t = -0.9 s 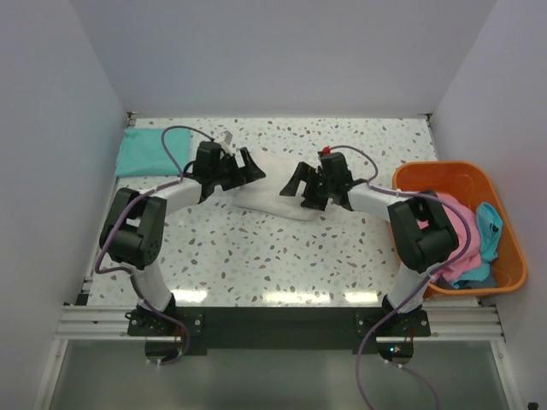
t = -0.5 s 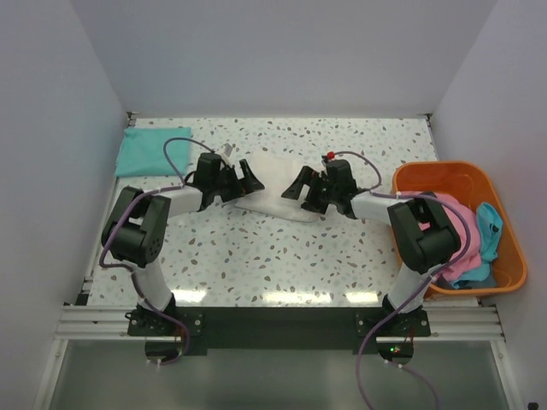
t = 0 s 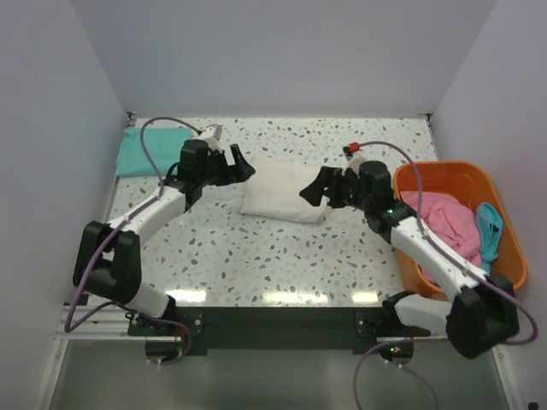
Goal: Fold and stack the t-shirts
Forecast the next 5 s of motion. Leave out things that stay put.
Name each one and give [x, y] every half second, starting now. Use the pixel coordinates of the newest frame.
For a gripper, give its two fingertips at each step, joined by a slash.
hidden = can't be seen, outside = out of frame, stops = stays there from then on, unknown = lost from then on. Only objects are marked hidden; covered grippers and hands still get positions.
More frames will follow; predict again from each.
folded white t-shirt: [285, 190] [285, 190] [285, 190] [273, 183] [220, 154] [186, 141] [180, 131] [168, 139] [158, 149] stops
robot's left gripper: [231, 175]/[254, 171] [236, 183]/[259, 183] [252, 188]/[261, 189] [248, 175]/[249, 175] [193, 136]/[193, 136] [165, 116]/[166, 117] [159, 105]/[160, 106] [140, 115]/[140, 116] [113, 134]/[141, 133] [190, 134]/[221, 129] [194, 198]/[224, 194]
robot's right gripper: [301, 193]/[322, 193] [321, 211]/[344, 208] [321, 214]/[343, 213] [326, 213]/[350, 213] [325, 216]/[350, 217] [323, 219]/[349, 220] [320, 217]/[346, 218] [319, 215]/[345, 216] [318, 213]/[343, 216] [334, 209]/[361, 214] [344, 214]/[372, 220]

